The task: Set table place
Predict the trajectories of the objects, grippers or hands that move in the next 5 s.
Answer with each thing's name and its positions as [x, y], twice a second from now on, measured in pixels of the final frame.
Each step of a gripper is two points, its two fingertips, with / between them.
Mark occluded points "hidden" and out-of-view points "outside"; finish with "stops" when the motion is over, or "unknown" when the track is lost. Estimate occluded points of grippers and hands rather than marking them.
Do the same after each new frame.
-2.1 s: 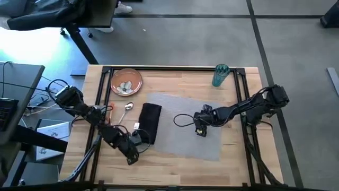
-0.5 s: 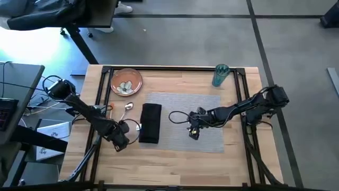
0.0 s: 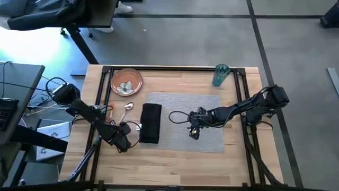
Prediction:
orange-handled fork: hidden [120, 135] [132, 145] [143, 141] [151, 138] [153, 137] [155, 130] [155, 133] [154, 132] [155, 124] [156, 108]
orange-handled spoon: [123, 115] [126, 113] [136, 116] stops
left gripper: [119, 146]/[122, 144] [122, 145]/[124, 143] [137, 144]/[137, 142] [145, 142]/[144, 139] [149, 140]/[148, 138] [150, 139]/[152, 127] [138, 134]/[142, 118] [140, 137]/[146, 122] [146, 136]/[149, 121] [143, 117]/[145, 106] [136, 110]/[140, 100]
right gripper: [187, 128]/[189, 121] [185, 129]/[187, 121] [175, 130]/[176, 120] [165, 137]/[165, 127] [161, 138]/[160, 132] [161, 136]/[161, 134] [164, 132]/[164, 130] [164, 138]/[164, 136] [162, 137]/[162, 134] [160, 128]/[160, 126] [161, 109]/[161, 107]

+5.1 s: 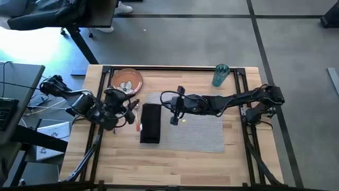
orange-handled fork: [157, 105] [156, 94] [154, 83] [153, 82] [152, 83] [151, 83] [153, 87] [153, 93] [155, 103] [156, 110] [155, 114]
left gripper: [135, 110]/[139, 100] [136, 107]/[140, 97] [136, 104]/[140, 93] [147, 94]/[146, 88] [156, 87]/[151, 84] [158, 85]/[153, 83] [158, 84]/[156, 82] [159, 86]/[158, 84] [161, 95]/[160, 94] [162, 103]/[162, 101] [163, 107]/[163, 104]
right gripper: [162, 105]/[162, 103] [162, 98]/[163, 96] [163, 91]/[164, 89] [162, 90]/[163, 89] [162, 91]/[163, 89] [162, 91]/[163, 90] [161, 93]/[163, 91] [162, 97]/[164, 92] [161, 111]/[163, 104] [159, 119]/[160, 113] [158, 118]/[158, 116]

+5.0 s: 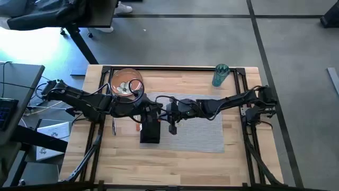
left gripper: [163, 107]/[163, 104] [155, 110]/[156, 97] [149, 110]/[149, 102] [147, 108]/[148, 100] [139, 102]/[138, 93] [135, 101]/[132, 92] [144, 113]/[144, 104] [147, 111]/[147, 102] [148, 109]/[148, 104] stops
right gripper: [158, 118]/[158, 116] [157, 117]/[158, 115] [157, 117]/[158, 115] [157, 117]/[157, 115] [157, 117]/[157, 115] [156, 116]/[157, 114] [155, 116]/[155, 114] [155, 116]/[155, 114] [154, 115]/[155, 113] [155, 113]/[156, 110] [162, 113]/[163, 108]

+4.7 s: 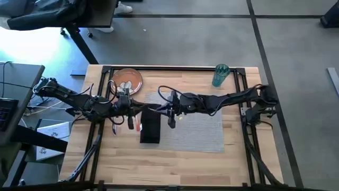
orange-handled fork: [154, 110] [148, 110] [148, 117] [150, 120] [151, 126] stops
left gripper: [148, 107]/[148, 106] [147, 108]/[148, 106] [147, 114]/[149, 112] [149, 118]/[151, 116] [150, 121]/[151, 119] [148, 118]/[150, 116] [149, 116]/[150, 114] [148, 117]/[150, 108] [149, 118]/[153, 109] [148, 119]/[151, 111] [141, 126]/[144, 116]
right gripper: [156, 111]/[157, 109] [166, 114]/[167, 108] [167, 129]/[169, 122] [166, 138]/[167, 131] [166, 140]/[168, 133] [165, 138]/[166, 131] [165, 138]/[166, 131] [165, 139]/[166, 132] [165, 140]/[166, 133] [165, 141]/[166, 133] [164, 137]/[165, 129]

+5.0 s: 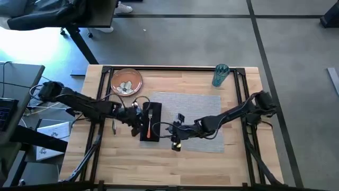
left gripper: [141, 126]/[144, 116] [142, 129]/[145, 120] [142, 130]/[145, 122] [142, 131]/[144, 123] [140, 133]/[141, 125] [136, 132]/[138, 122] [132, 128]/[134, 118] [130, 126]/[136, 119] [131, 122]/[136, 118] [131, 120]/[135, 118] [134, 120]/[137, 118]
right gripper: [164, 137]/[165, 129] [157, 129]/[159, 121] [158, 128]/[160, 121] [159, 129]/[160, 123] [159, 129]/[160, 124] [160, 127]/[161, 120] [166, 122]/[167, 114] [183, 124]/[185, 117] stops

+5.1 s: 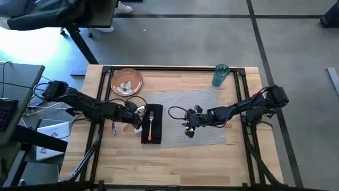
orange-handled spoon: [134, 118] [143, 125] [152, 133] [157, 133] [157, 133] [168, 130] [188, 127] [201, 123] [209, 120] [213, 117] [216, 115]
left gripper: [135, 120]/[137, 118] [144, 127]/[146, 125] [153, 134]/[154, 132] [158, 135]/[158, 132] [158, 135]/[158, 131] [154, 134]/[155, 127] [148, 131]/[151, 121] [154, 130]/[156, 120] [165, 127]/[165, 121] [168, 128]/[168, 123] [169, 129]/[169, 125]
right gripper: [182, 124]/[184, 117] [175, 125]/[176, 117] [169, 126]/[168, 116] [166, 134]/[163, 121] [164, 130]/[162, 124] [171, 123]/[171, 121] [185, 118]/[185, 116] [197, 113]/[197, 111] [207, 107]/[205, 105] [210, 105]/[208, 103] [211, 105]/[209, 103]

